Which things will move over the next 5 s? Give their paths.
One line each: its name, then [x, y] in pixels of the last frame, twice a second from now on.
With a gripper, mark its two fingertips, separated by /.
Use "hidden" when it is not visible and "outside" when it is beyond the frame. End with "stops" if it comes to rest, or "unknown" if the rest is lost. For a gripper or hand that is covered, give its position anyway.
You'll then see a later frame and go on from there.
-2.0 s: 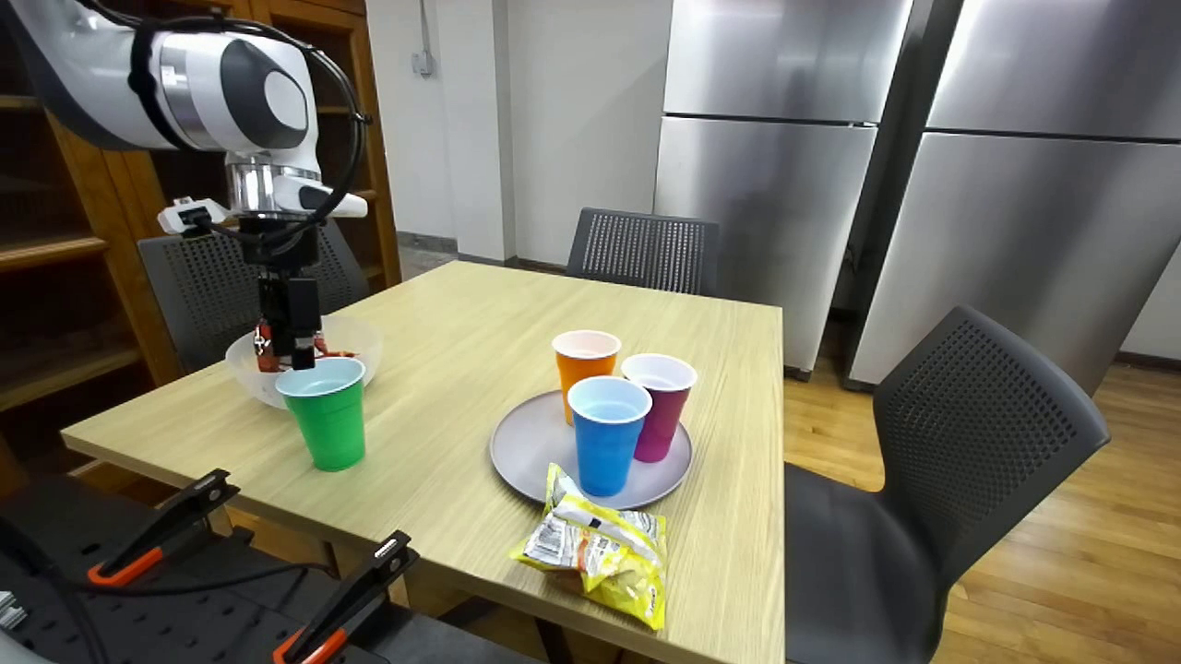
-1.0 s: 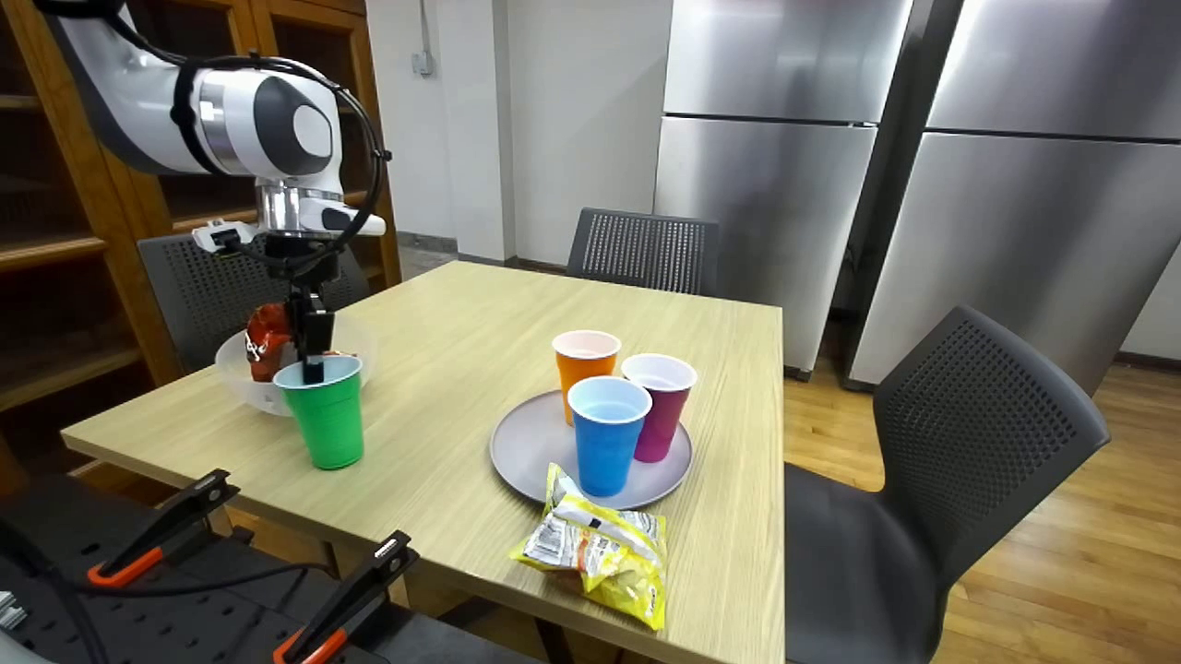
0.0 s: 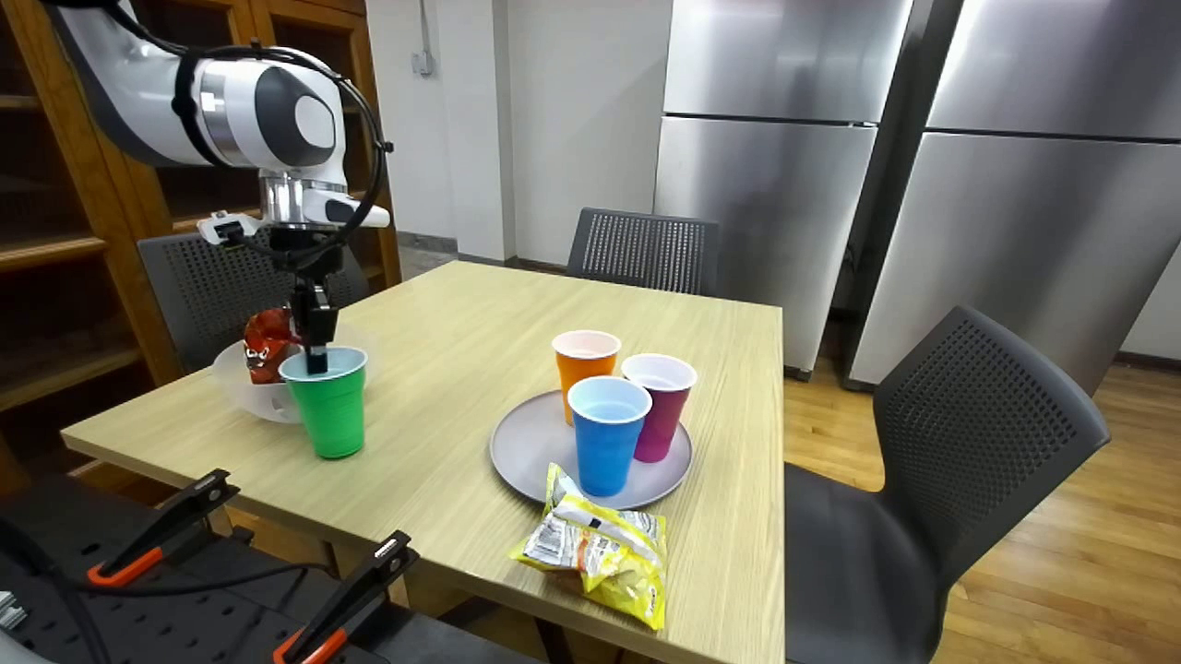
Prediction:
green plastic cup: [328, 398] [327, 390] [347, 382] [388, 370] [430, 363] [464, 360] [497, 361] [526, 378] [539, 393] [539, 405] [537, 409]
gripper: [318, 371]/[317, 370] [316, 360]/[315, 360] [333, 354]/[332, 353] [377, 339]/[376, 338] [421, 333]/[420, 332] [452, 331]/[451, 330] [484, 332]/[483, 331] [514, 352]/[512, 351] [526, 366]/[525, 365] [524, 379]/[523, 378] [522, 382]/[520, 381]

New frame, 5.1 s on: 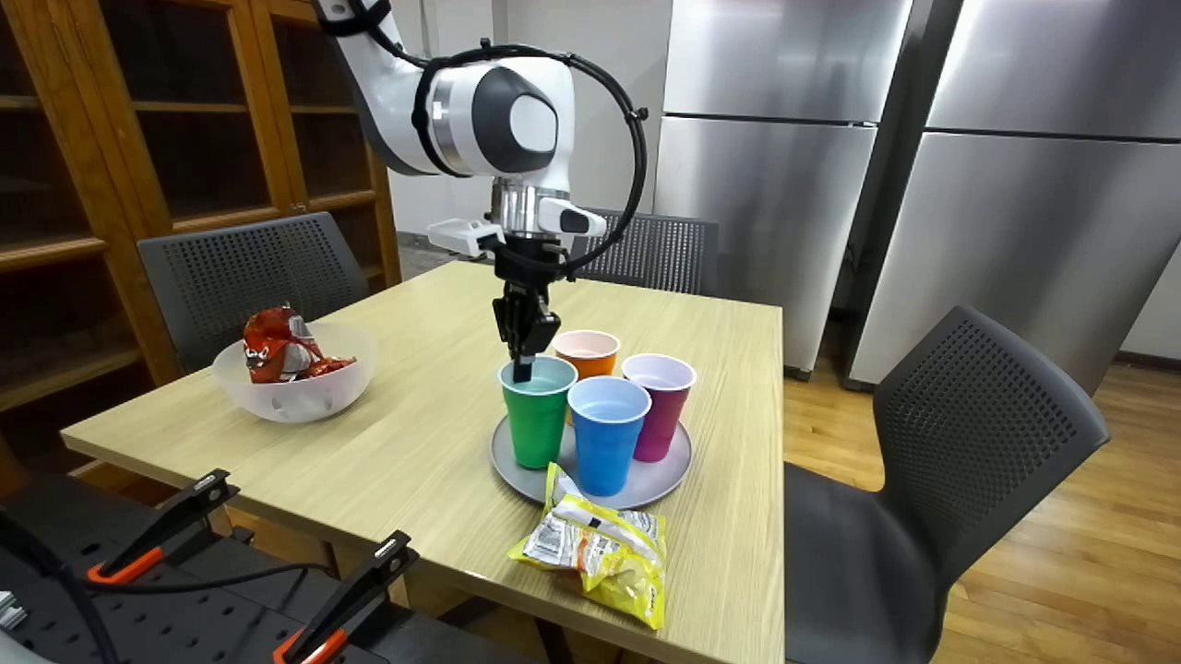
gripper: [522, 382]/[520, 381] [521, 386]/[516, 383] [533, 383]/[507, 369] [544, 350]/[507, 332] [545, 320]/[507, 302] [560, 323]/[524, 301] [577, 367]/[547, 332] [584, 421]/[565, 374] [580, 426]/[565, 376] [578, 431]/[564, 380] [572, 472]/[571, 415]

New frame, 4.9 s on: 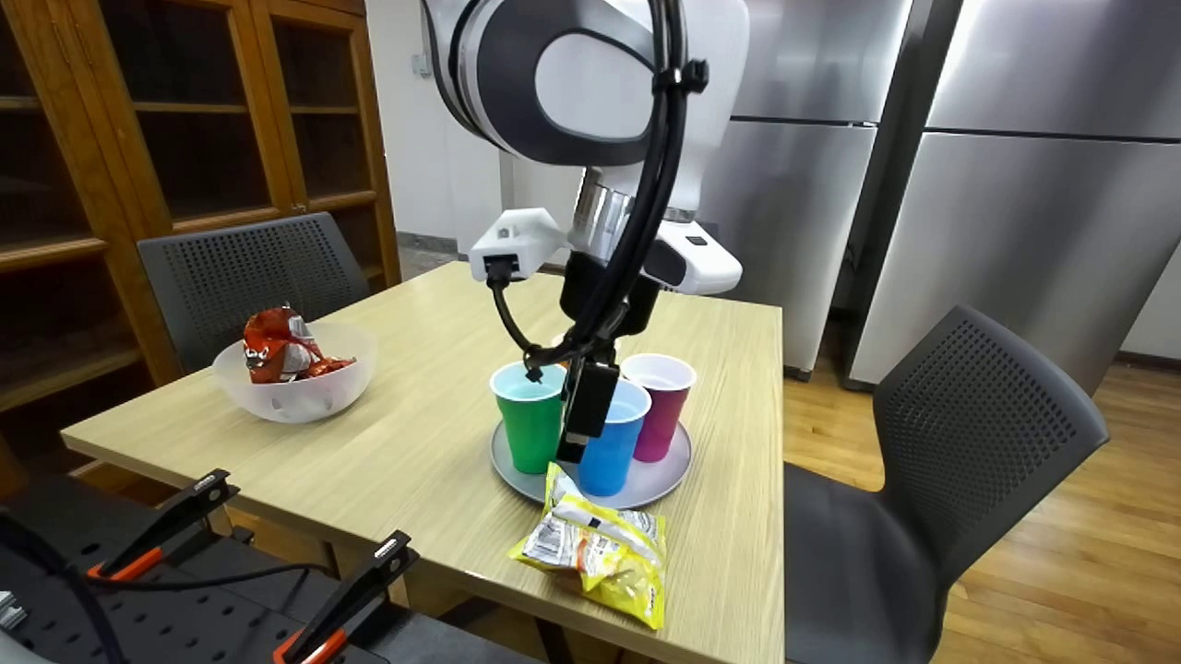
yellow snack bag: [598, 548] [598, 548] [598, 548] [598, 548] [598, 548] [598, 553] [590, 557] [551, 571] [508, 567] [495, 545] [492, 515]
gripper: [571, 459]/[567, 404] [586, 502]/[588, 441] [598, 539]/[601, 476] [613, 559]/[613, 497] [611, 563]/[611, 523] [612, 547]/[612, 544] [606, 551]/[606, 550] [570, 561]/[570, 561] [525, 551]/[525, 551] [495, 516]/[495, 516] [495, 491]/[495, 490]

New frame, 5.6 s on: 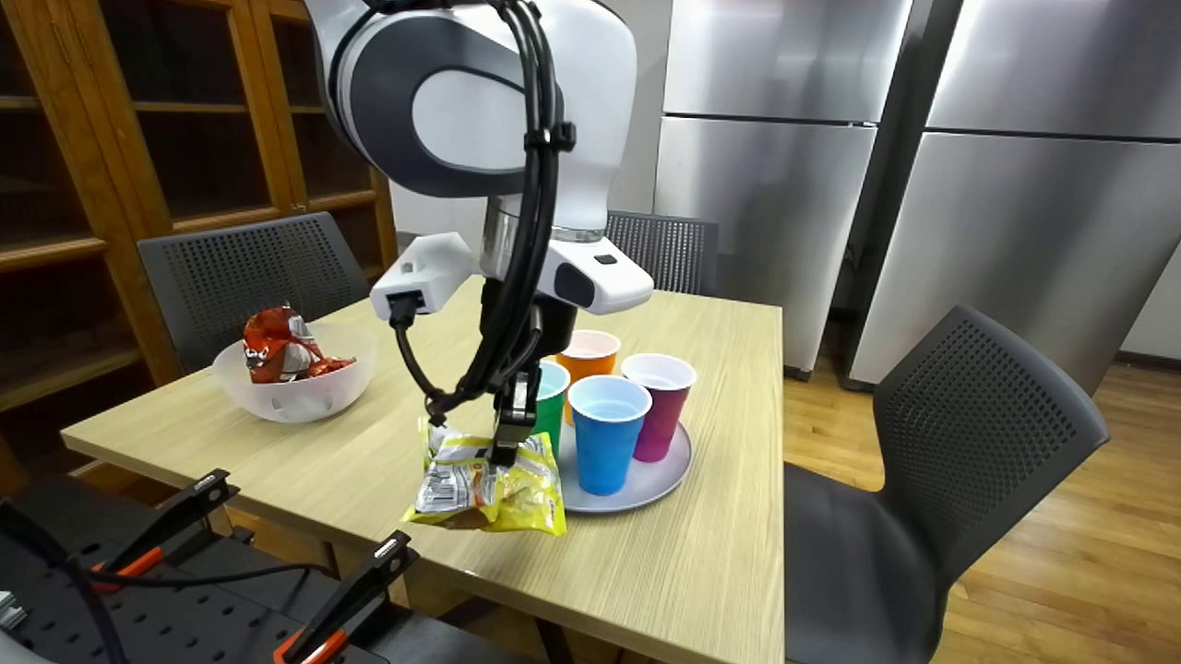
yellow snack bag: [489, 480] [476, 458] [463, 436] [445, 426] [426, 419] [404, 415] [376, 412] [349, 400] [320, 382] [292, 362] [274, 344]
gripper: [502, 462]/[502, 462] [489, 440]/[489, 440] [476, 418]/[476, 417] [453, 405]/[453, 404] [439, 400]/[438, 399] [417, 397]/[417, 397] [393, 393]/[393, 393] [367, 383]/[367, 383] [337, 365]/[337, 364] [309, 344]/[309, 343] [284, 324]/[284, 324]

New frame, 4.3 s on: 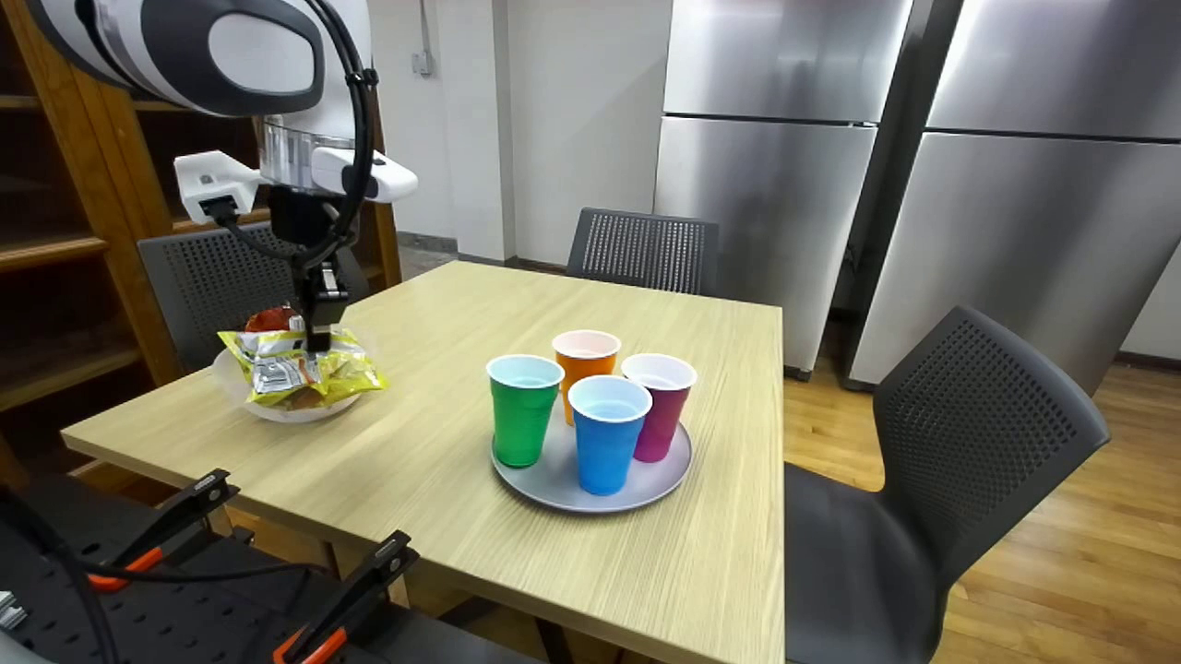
yellow snack bag: [301, 367] [275, 353] [271, 328] [291, 328] [310, 330] [310, 343] stops
gripper: [320, 348]/[319, 348] [290, 333]/[289, 333] [287, 308]/[287, 308] [308, 302]/[307, 302] [322, 315]/[321, 315] [324, 331]/[324, 331] [323, 332]/[323, 332] [326, 332]/[318, 317] [326, 311]/[312, 283] [308, 290]/[298, 257] [296, 281]/[285, 246]

